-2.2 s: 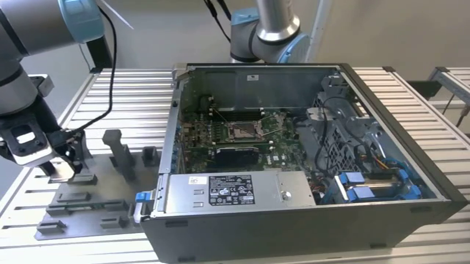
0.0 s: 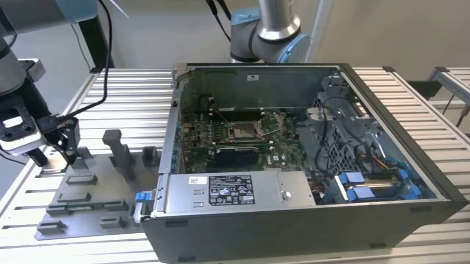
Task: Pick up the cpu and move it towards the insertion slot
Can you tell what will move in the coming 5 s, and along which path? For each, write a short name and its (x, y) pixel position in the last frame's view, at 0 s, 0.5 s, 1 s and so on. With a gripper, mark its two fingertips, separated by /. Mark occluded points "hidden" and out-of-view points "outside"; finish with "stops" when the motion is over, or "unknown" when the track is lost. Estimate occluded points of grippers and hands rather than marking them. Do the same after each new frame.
silver square CPU chip: (55, 163) (54, 162) (53, 160) (52, 159) (51, 158) (49, 156) (48, 155) (47, 154) (45, 152) (43, 150) (40, 146)
gripper: (55, 159)/(55, 159) (54, 158)/(54, 158) (53, 156)/(53, 156) (53, 155)/(53, 155) (52, 154)/(52, 154) (51, 153)/(51, 153) (50, 152)/(50, 152) (49, 150)/(49, 150) (48, 148)/(48, 148) (47, 146)/(47, 146) (44, 142)/(44, 142)

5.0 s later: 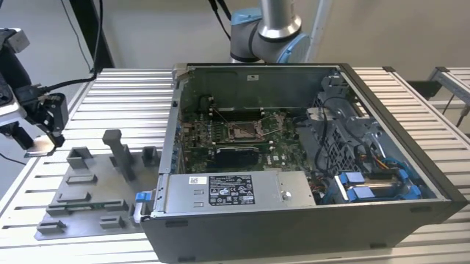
silver square CPU chip: (40, 146) (37, 142) (34, 139) (31, 135) (28, 132) (25, 128) (22, 124) (19, 120) (17, 117) (14, 113) (13, 111)
gripper: (44, 142)/(44, 142) (41, 138)/(41, 138) (38, 134)/(38, 134) (36, 131)/(36, 131) (34, 128)/(34, 128) (31, 125)/(31, 125) (29, 121)/(29, 121) (26, 117)/(26, 117) (24, 114)/(24, 114) (21, 110)/(21, 110) (18, 106)/(18, 106)

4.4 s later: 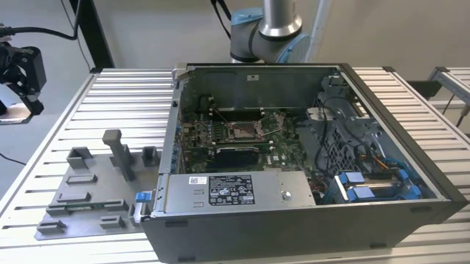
silver square CPU chip: (15, 114) (13, 111) (12, 109) (10, 107) (9, 105) (8, 104) (7, 103) (9, 103) (14, 103) (26, 102) (37, 102)
gripper: (22, 111)/(22, 111) (19, 106)/(19, 106) (17, 103)/(17, 103) (16, 102)/(16, 102) (16, 102)/(16, 102) (15, 102)/(15, 102) (15, 100)/(15, 100) (15, 100)/(15, 100) (22, 100)/(22, 100) (33, 101)/(33, 101) (45, 101)/(45, 101)

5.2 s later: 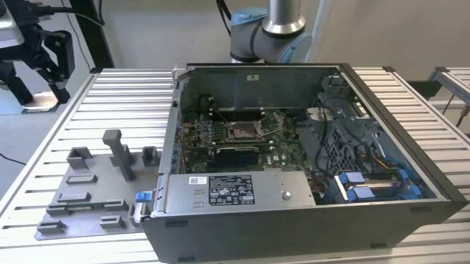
silver square CPU chip: (41, 102) (53, 101) (64, 101) (73, 101) (84, 101) (94, 100) (105, 100) (115, 100) (127, 100) (138, 99) (150, 99)
gripper: (50, 101)/(50, 101) (60, 101)/(60, 101) (72, 101)/(72, 101) (81, 101)/(81, 101) (90, 101)/(90, 101) (100, 101)/(100, 101) (111, 101)/(111, 101) (123, 102)/(123, 102) (134, 102)/(134, 102) (145, 102)/(145, 102) (156, 102)/(156, 102)

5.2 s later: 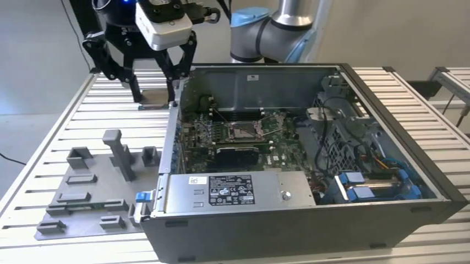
silver square CPU chip: (154, 99) (166, 99) (177, 98) (189, 98) (201, 98) (213, 98) (224, 97) (234, 97) (245, 97) (251, 97) (256, 96)
gripper: (161, 102)/(161, 102) (171, 102)/(171, 102) (182, 102)/(182, 102) (194, 102)/(194, 102) (206, 102)/(206, 102) (217, 102)/(217, 102) (227, 102)/(227, 102) (237, 103)/(237, 103) (247, 103)/(247, 103) (256, 103)/(256, 103) (261, 103)/(261, 103)

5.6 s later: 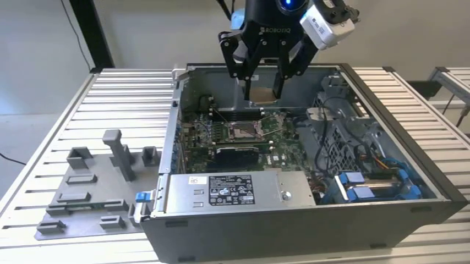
silver square CPU chip: (262, 96) (264, 96) (265, 96) (265, 96) (265, 94) (264, 92) (263, 90) (263, 87) (262, 85) (262, 83) (262, 81)
gripper: (265, 103)/(265, 103) (266, 103)/(266, 103) (266, 103)/(266, 103) (266, 103)/(266, 103) (266, 101)/(266, 101) (265, 98)/(265, 98) (265, 96)/(265, 96) (264, 93)/(264, 93) (264, 91)/(264, 91) (263, 89)/(263, 89) (263, 87)/(263, 87)

